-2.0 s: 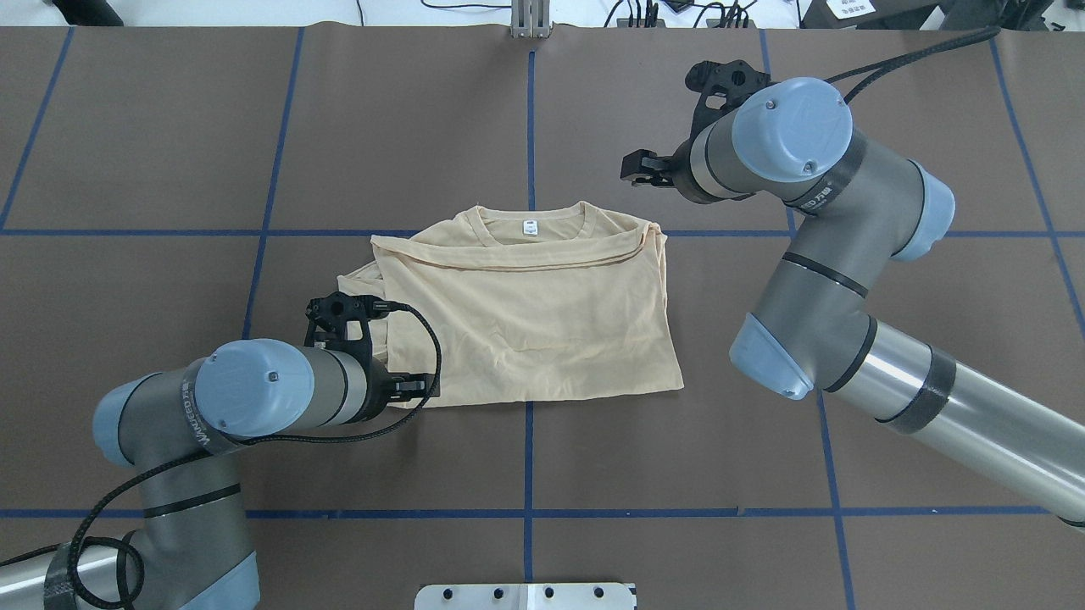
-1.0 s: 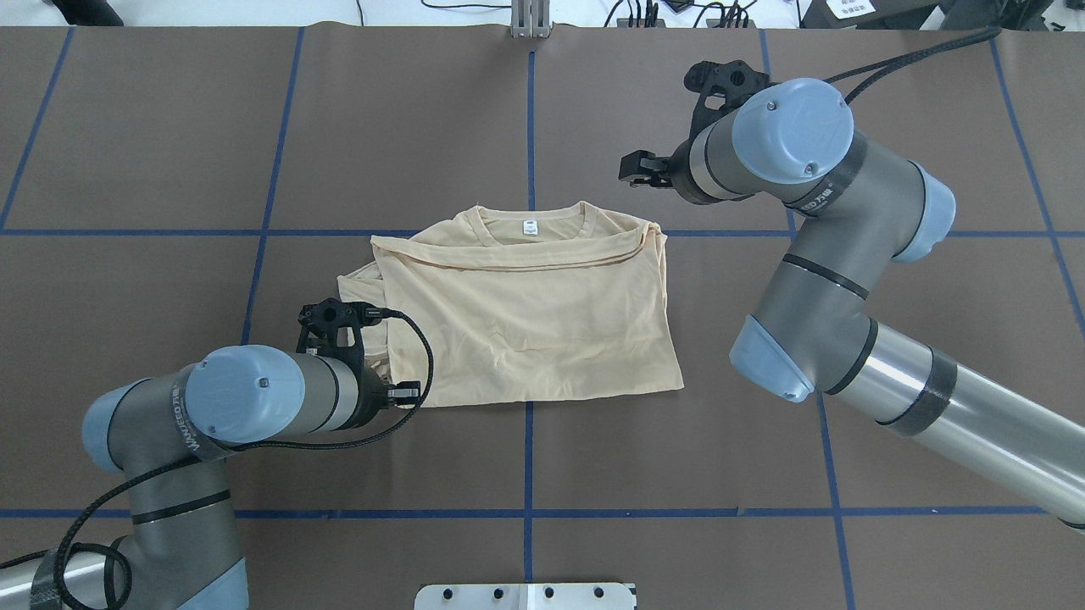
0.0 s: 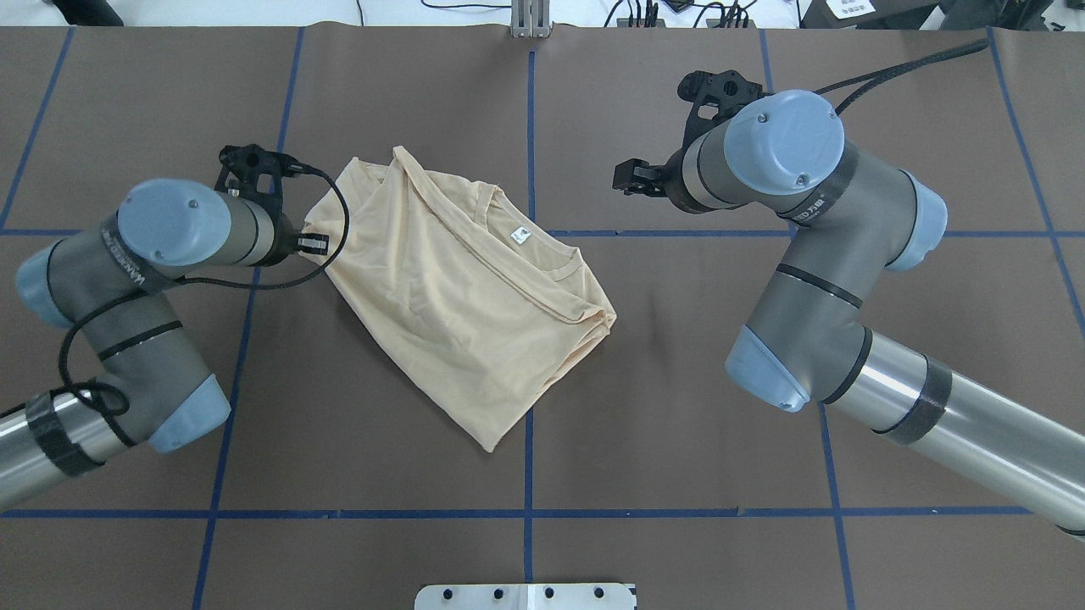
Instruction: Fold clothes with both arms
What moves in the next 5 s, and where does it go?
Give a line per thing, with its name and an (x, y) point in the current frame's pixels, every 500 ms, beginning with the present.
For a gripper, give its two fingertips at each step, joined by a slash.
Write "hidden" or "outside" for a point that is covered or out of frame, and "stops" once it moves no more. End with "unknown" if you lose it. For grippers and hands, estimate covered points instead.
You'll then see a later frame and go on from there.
cream T-shirt: (461, 290) (446, 247) (438, 229) (436, 229) (436, 229) (436, 229) (436, 229) (441, 233) (453, 241) (468, 253) (489, 274)
robot's left gripper: (308, 239)/(309, 239) (365, 118)/(366, 119) (347, 82)/(365, 85) (272, 60)/(330, 78) (265, 65)/(323, 83) (264, 69)/(321, 87) stops
robot's right gripper: (629, 188)/(691, 199) (624, 190)/(687, 201) (607, 201)/(670, 212) (553, 217)/(611, 234) (522, 264)/(557, 274) (522, 280)/(546, 287) (526, 282)/(539, 285) (530, 284)/(543, 287) (534, 285)/(535, 285) (585, 315)/(585, 315) (589, 346)/(596, 347)

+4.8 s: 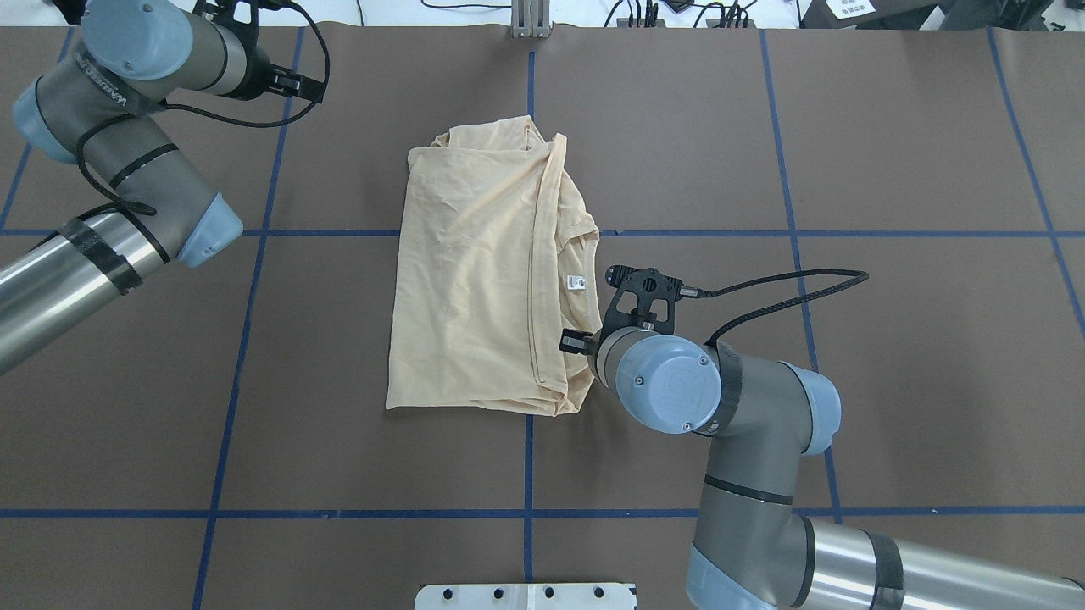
cream T-shirt: (488, 274) (491, 274) (492, 274) (492, 274) (492, 274) (492, 274) (492, 274) (492, 274) (494, 275) (504, 284) (509, 288)
robot's right gripper: (596, 341)/(597, 341) (552, 341)/(589, 345) (525, 358)/(585, 351) (535, 377)/(568, 359) (536, 381)/(563, 364) (540, 380)/(556, 370) (544, 380)/(554, 374) (546, 384)/(553, 379) (565, 382)/(566, 381) (614, 405)/(616, 405) (588, 411)/(621, 408)

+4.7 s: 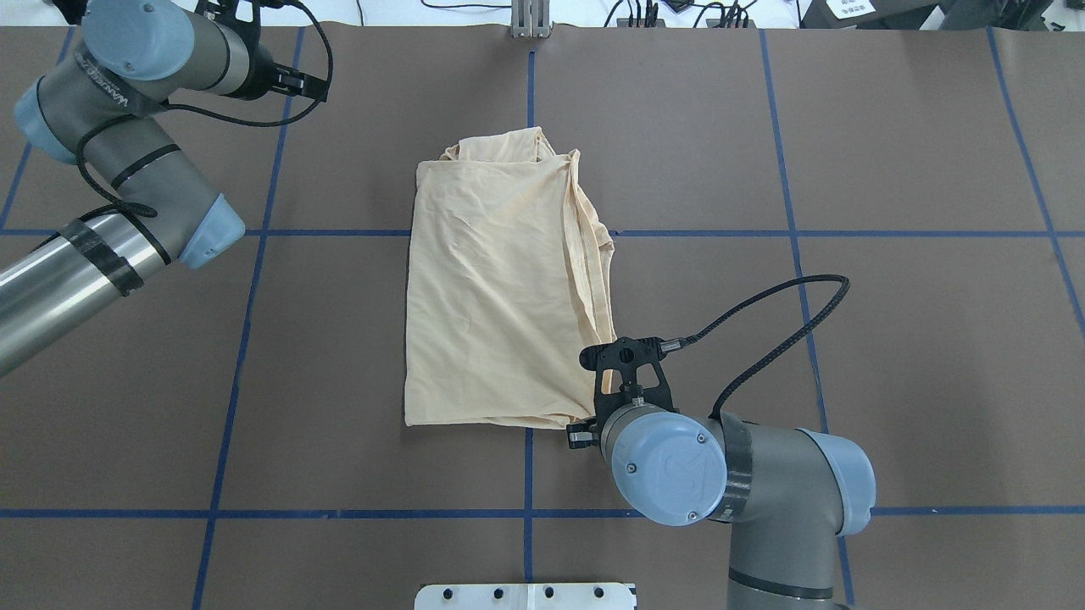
robot's left gripper: (264, 76)/(322, 93) (284, 90)/(340, 103) (326, 176)/(381, 179) (352, 327)/(412, 327) (376, 400)/(429, 395) (394, 420)/(437, 413) (406, 431)/(442, 424) (410, 424)/(443, 417) (408, 421)/(441, 414) (410, 421)/(438, 415) (424, 418)/(426, 418)
robot's right gripper: (611, 418)/(614, 418) (579, 382)/(633, 378) (616, 309)/(683, 305) (678, 296)/(741, 292) (684, 291)/(747, 286) (683, 290)/(746, 285) (682, 289)/(746, 285) (682, 289)/(745, 284) (682, 289)/(745, 284) (681, 291)/(744, 287) (653, 290)/(716, 293)

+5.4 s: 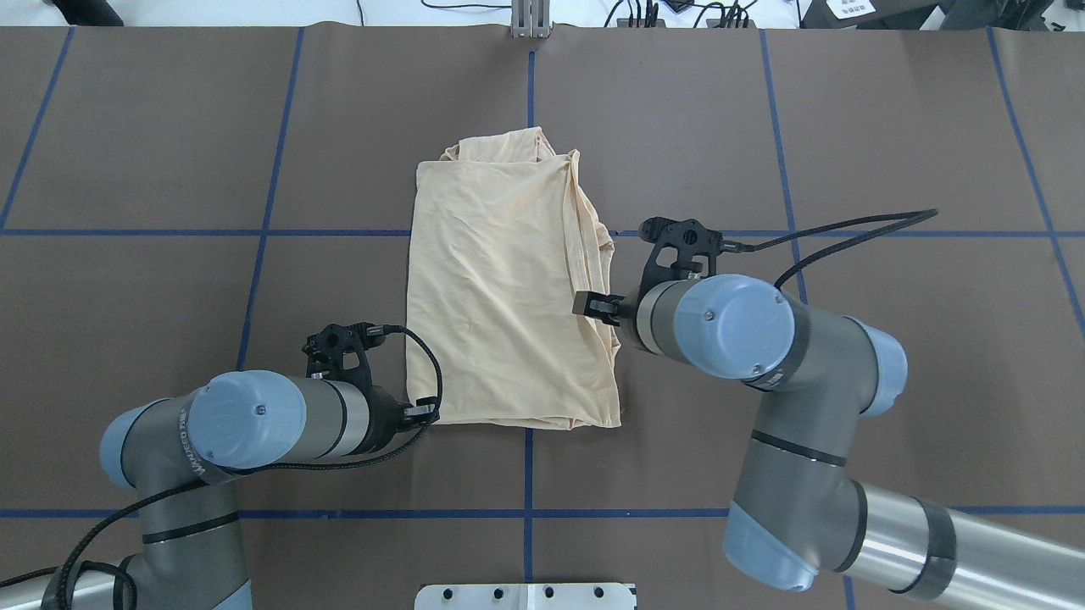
cream T-shirt: (509, 288) (509, 288) (509, 288) (509, 288) (509, 288) (509, 288) (521, 318) (530, 344) (531, 353) (533, 324) (534, 296)
robot's left gripper: (425, 418)/(426, 418) (426, 418)/(427, 418) (426, 417)/(427, 417) (426, 418)/(427, 417) (426, 418)/(427, 418) (427, 418)/(428, 418) (430, 419)/(431, 418) (402, 442)/(404, 442) (427, 411)/(429, 410) (438, 315)/(440, 314) (442, 232)/(444, 232)
robot's right gripper: (591, 308)/(649, 320) (566, 328)/(619, 342) (574, 342)/(618, 353) (584, 347)/(617, 355) (590, 349)/(609, 353) (599, 357)/(601, 357) (599, 394)/(601, 394) (621, 434)/(623, 434) (631, 395)/(633, 395) (625, 314)/(627, 315) (624, 265)/(626, 265)

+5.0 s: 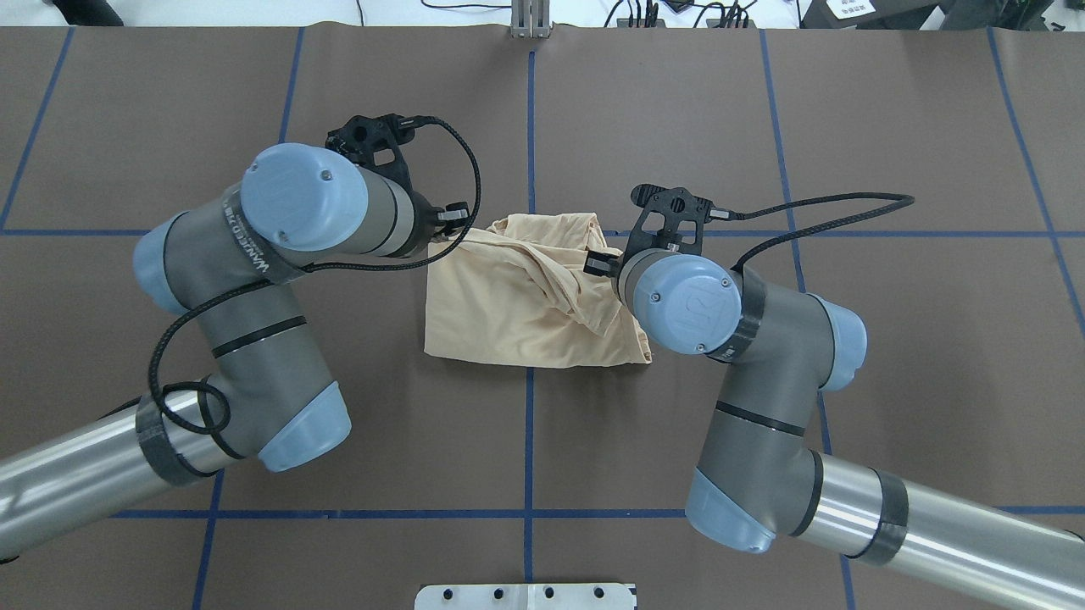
cream T-shirt: (534, 297) (541, 287) (548, 278) stops
robot's left gripper: (441, 235)/(443, 234) (442, 208)/(458, 205) (392, 187)/(448, 184) (365, 183)/(427, 183) (364, 182)/(426, 182) (365, 182)/(426, 181) (367, 182)/(429, 182) (344, 185)/(407, 190) (175, 158)/(244, 183) outside outside
robot's right gripper: (624, 267)/(626, 267) (634, 238)/(645, 240) (577, 216)/(631, 227) (554, 269)/(615, 269) (583, 268)/(606, 263) (610, 218)/(613, 217) (579, 179)/(610, 174) (594, 142)/(655, 138) (778, 141)/(844, 128) (1041, 185)/outside outside

